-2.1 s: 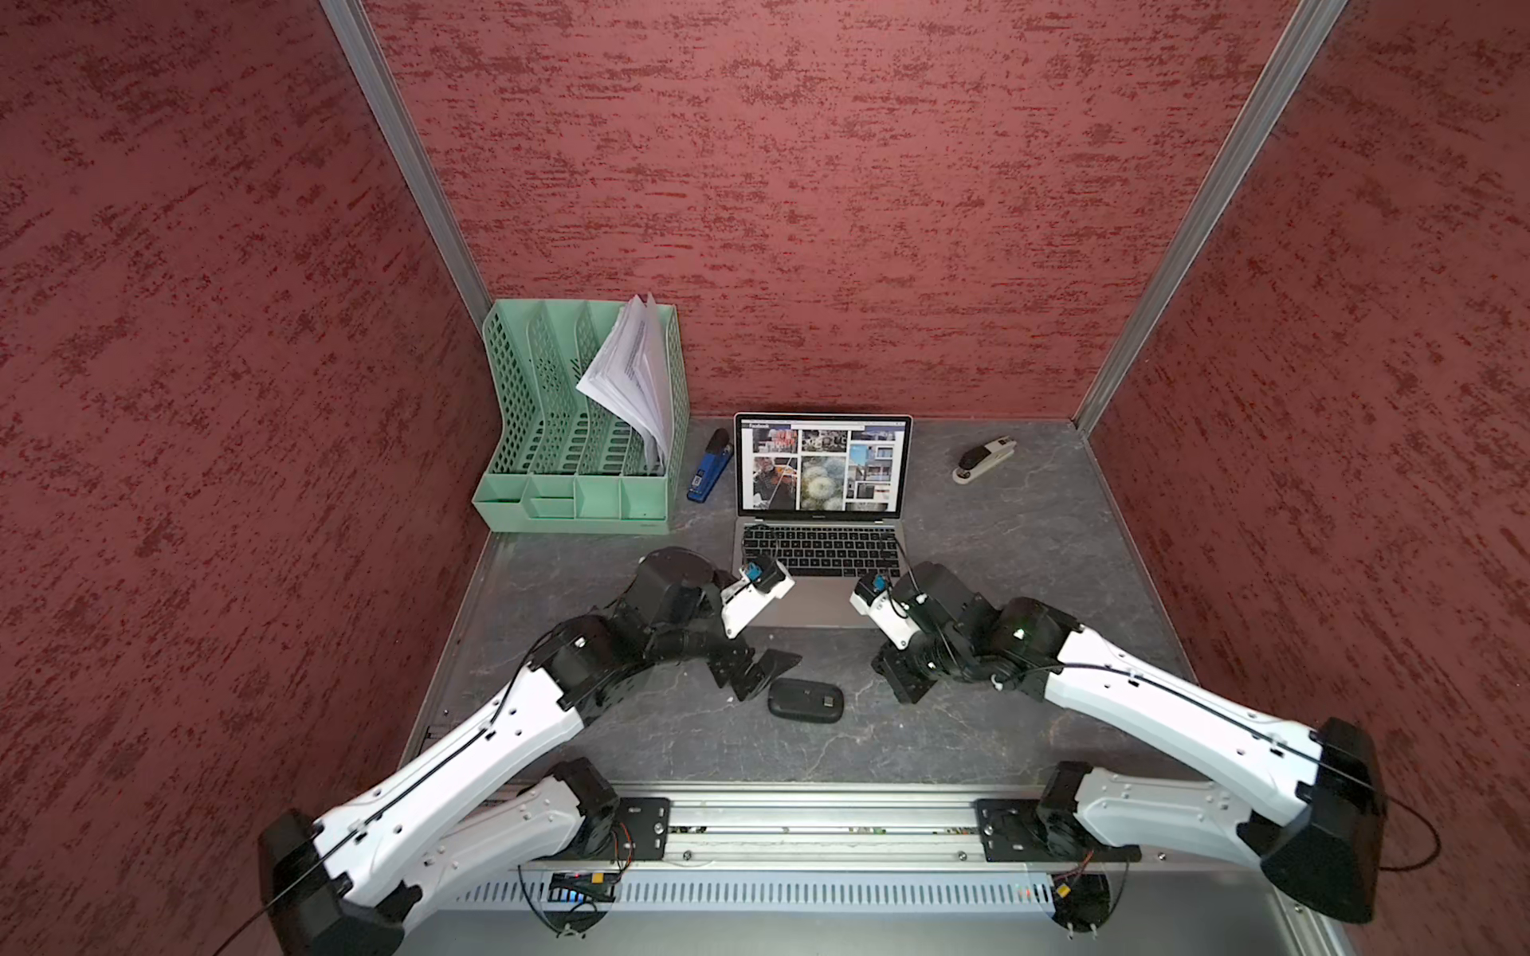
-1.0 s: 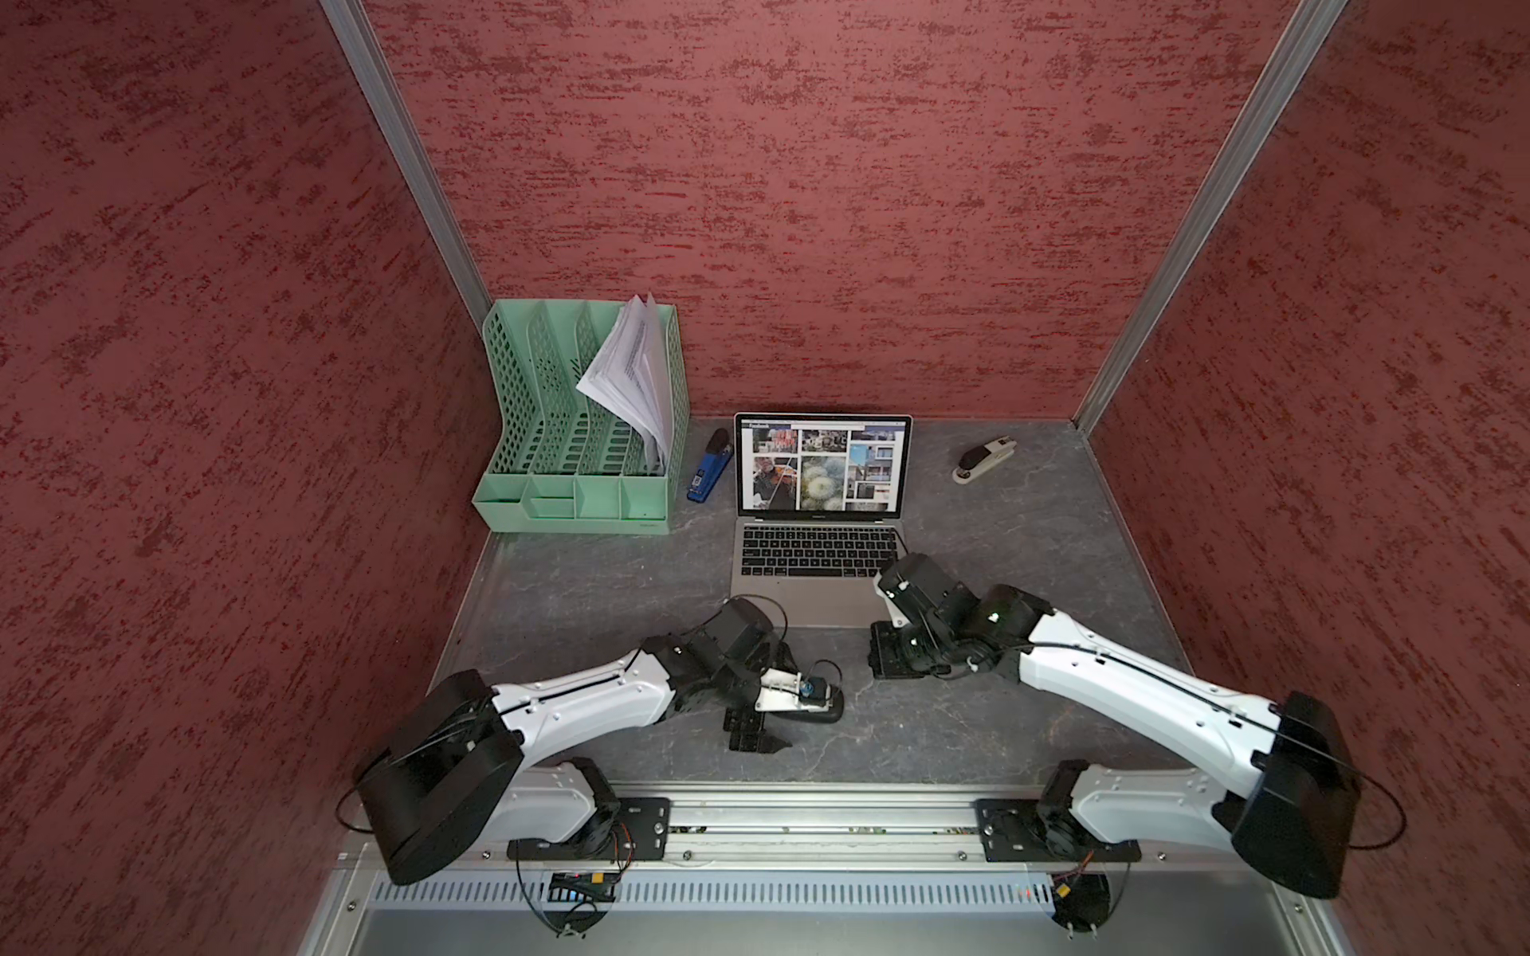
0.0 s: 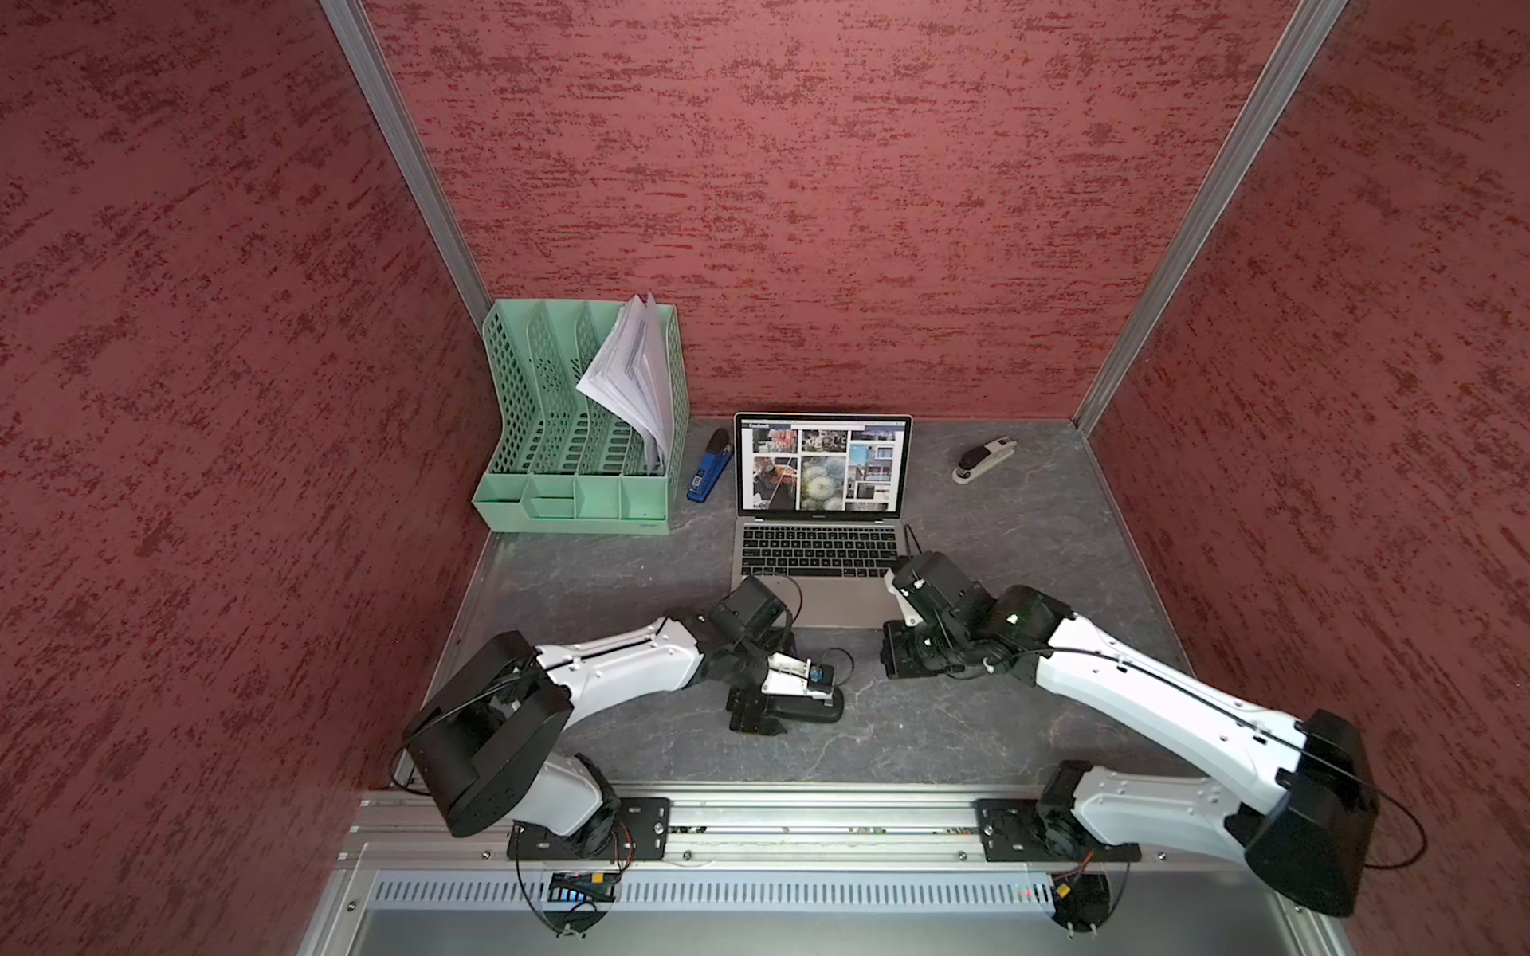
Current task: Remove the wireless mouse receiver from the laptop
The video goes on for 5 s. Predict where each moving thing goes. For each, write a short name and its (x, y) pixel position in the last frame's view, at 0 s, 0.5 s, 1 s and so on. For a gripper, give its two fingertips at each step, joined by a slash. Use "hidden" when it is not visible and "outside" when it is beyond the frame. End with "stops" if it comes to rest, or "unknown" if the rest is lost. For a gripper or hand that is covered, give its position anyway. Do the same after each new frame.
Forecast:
black wireless mouse: (808, 703) (808, 703) (808, 703) (820, 700) (841, 684) (853, 670) stops
robot's left gripper: (796, 666)/(784, 731) (793, 676)/(782, 728) (799, 682)/(788, 725) (811, 679)/(803, 716) (828, 666)/(824, 703) (834, 656)/(836, 692) stops
robot's right gripper: (884, 656)/(886, 656) (885, 656)/(887, 656) (887, 656)/(889, 655) (892, 671)/(893, 671) (895, 675)/(897, 675) (882, 693)/(884, 693) (881, 666)/(882, 667) stops

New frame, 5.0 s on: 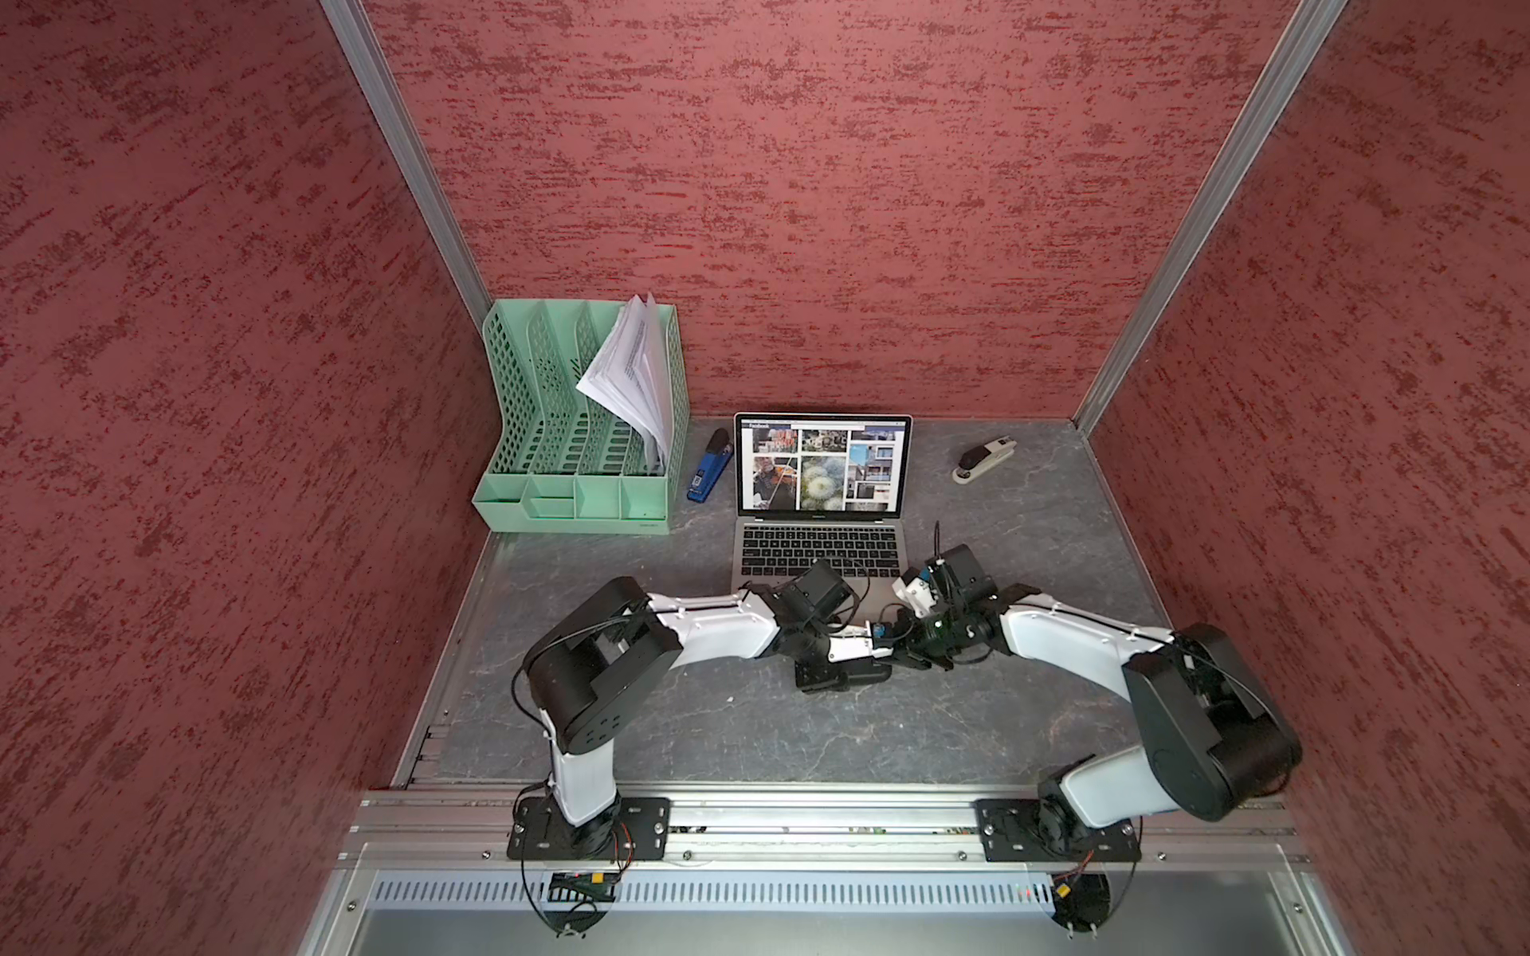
robot's left gripper: (841, 653)/(845, 689) (841, 653)/(845, 689) (841, 653)/(845, 688) (841, 653)/(843, 689) (840, 653)/(843, 689) (839, 652)/(841, 687) (842, 652)/(845, 688) (842, 655)/(845, 691) (839, 644)/(842, 704) (813, 589)/(826, 654) (745, 534)/(792, 572)
robot's right gripper: (877, 656)/(878, 657) (876, 657)/(878, 658) (879, 658)/(880, 658) (879, 659)/(880, 660) (881, 667)/(882, 667) (879, 668)/(880, 669) (901, 616)/(916, 614) (917, 621)/(960, 604) (933, 599)/(983, 568) (937, 615)/(981, 573) (913, 703)/(909, 646)

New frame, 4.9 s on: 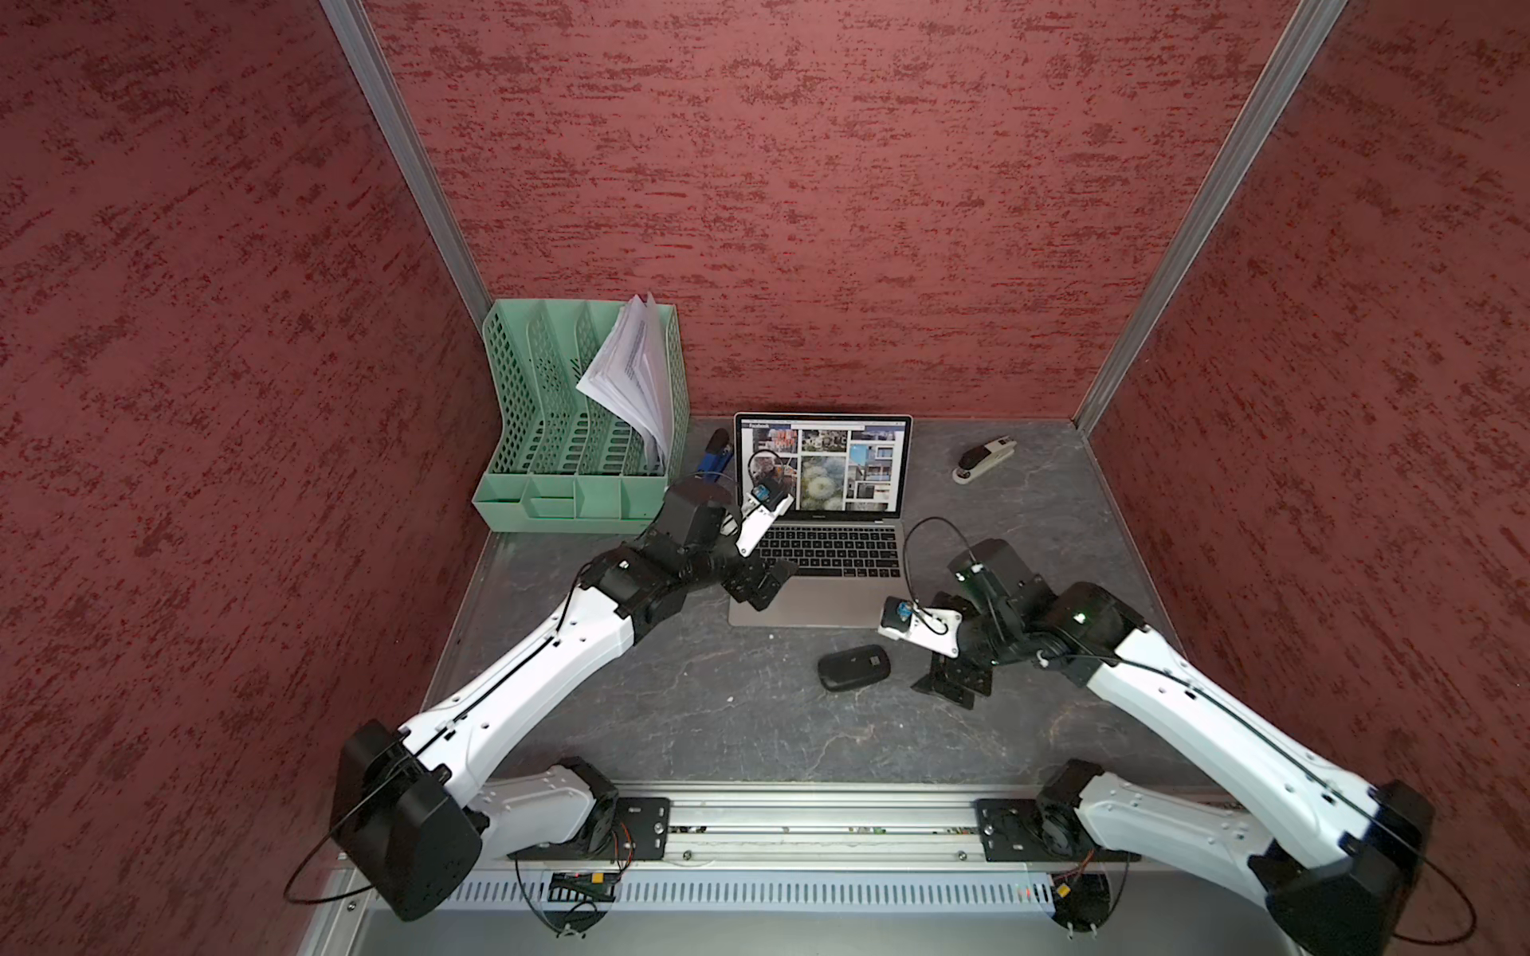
black wireless mouse: (853, 667) (853, 669) (855, 675) (856, 676) (856, 676) (856, 677) (856, 677) (856, 668) (846, 639) (833, 610) (826, 602)
robot's left gripper: (749, 524)/(794, 568) (741, 541)/(789, 574) (719, 537)/(769, 564) (722, 541)/(770, 563) (723, 539)/(769, 564) (723, 539)/(769, 564) (722, 538)/(768, 563) (724, 538)/(769, 562) (739, 591)/(776, 583) (762, 630)/(794, 604) (781, 627)/(811, 600)
robot's right gripper: (916, 688)/(923, 628) (884, 705)/(874, 653) (861, 688)/(852, 639) (862, 690)/(853, 636) (873, 683)/(857, 622) (886, 691)/(858, 635) (877, 697)/(847, 647) (875, 689)/(857, 655) (856, 651)/(849, 612) (837, 617)/(838, 578) (836, 619)/(837, 580)

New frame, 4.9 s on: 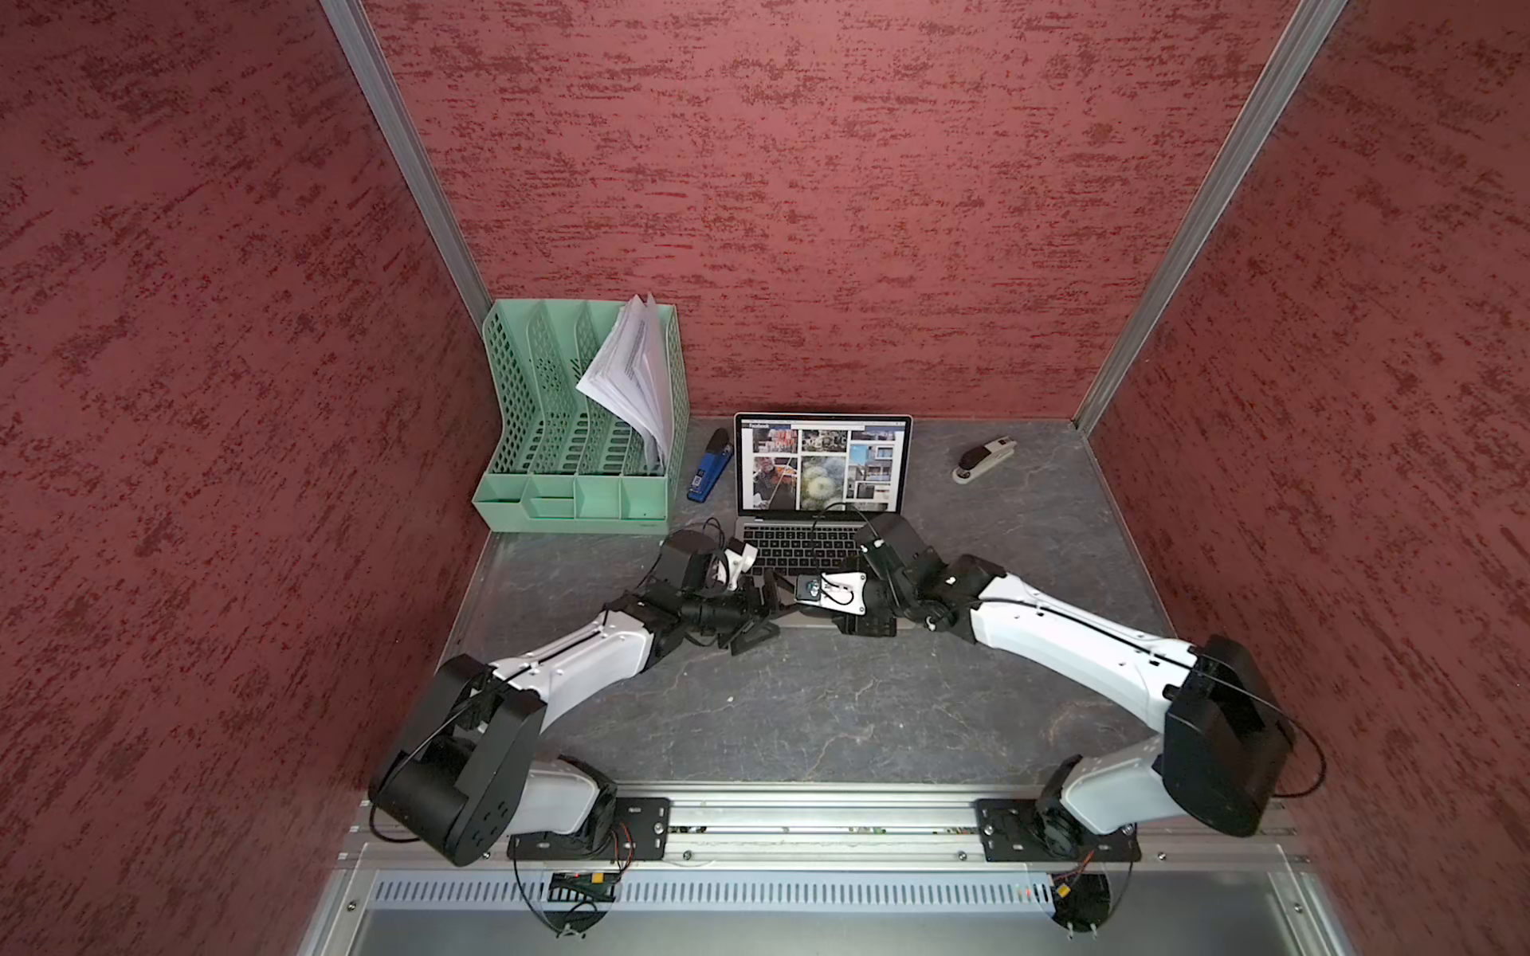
black wireless mouse: (827, 602) (823, 600) (822, 600) (822, 600) (814, 594) (806, 590) (802, 590) (801, 590) (804, 593) (826, 588) (857, 583)
robot's left gripper: (780, 630)/(811, 602) (807, 616)/(828, 599) (820, 600)/(828, 595) (819, 601)/(828, 594) (805, 599)/(812, 588) (801, 598)/(806, 584) (803, 595)/(807, 580) (804, 594)/(808, 578) (802, 596)/(807, 574) (800, 603)/(817, 547) (775, 565)/(797, 521)

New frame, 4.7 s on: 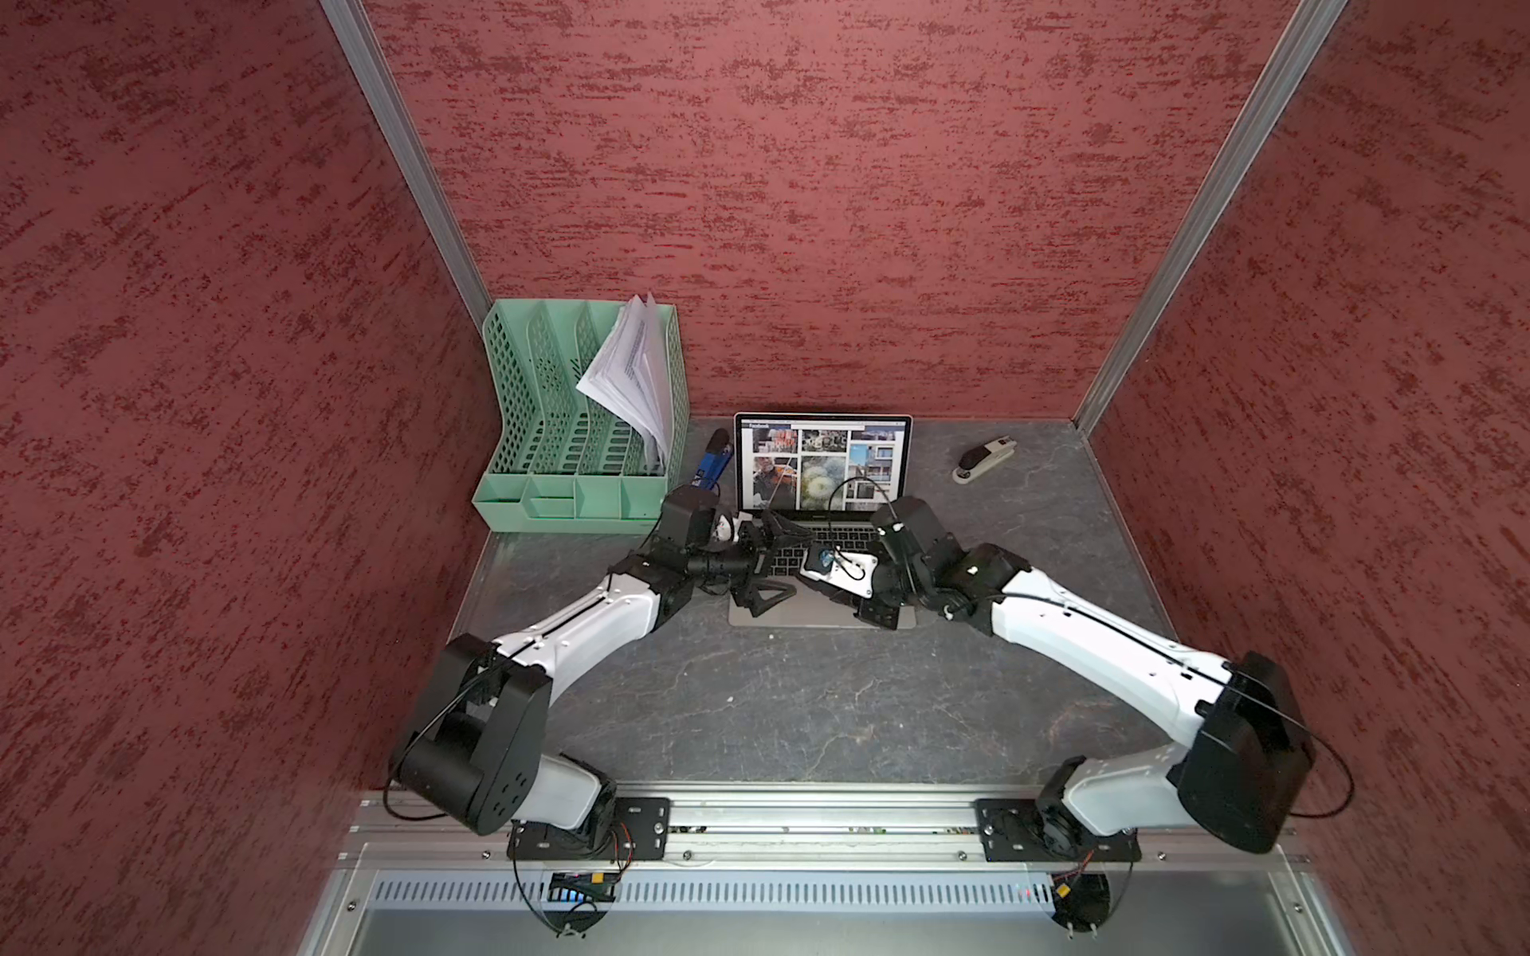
black wireless mouse: (839, 583) (869, 582) (898, 582) (927, 581) (936, 585) stops
robot's left gripper: (795, 587)/(814, 536) (767, 550)/(792, 511) (750, 531)/(782, 506) (747, 533)/(781, 510) (748, 526)/(783, 502) (748, 527)/(783, 502) (748, 527)/(783, 503) (695, 480)/(745, 477) (607, 525)/(669, 517) (590, 534)/(652, 530) (593, 528)/(649, 525)
robot's right gripper: (833, 599)/(836, 582) (869, 582)/(877, 571) (925, 554)/(932, 559) (930, 578)/(937, 583) (939, 586)/(947, 591) (942, 582)/(957, 591) (937, 572)/(970, 591) (1016, 502)/(1077, 506) (1000, 570)/(1055, 579) (968, 523)/(1021, 521) (966, 527)/(1020, 525)

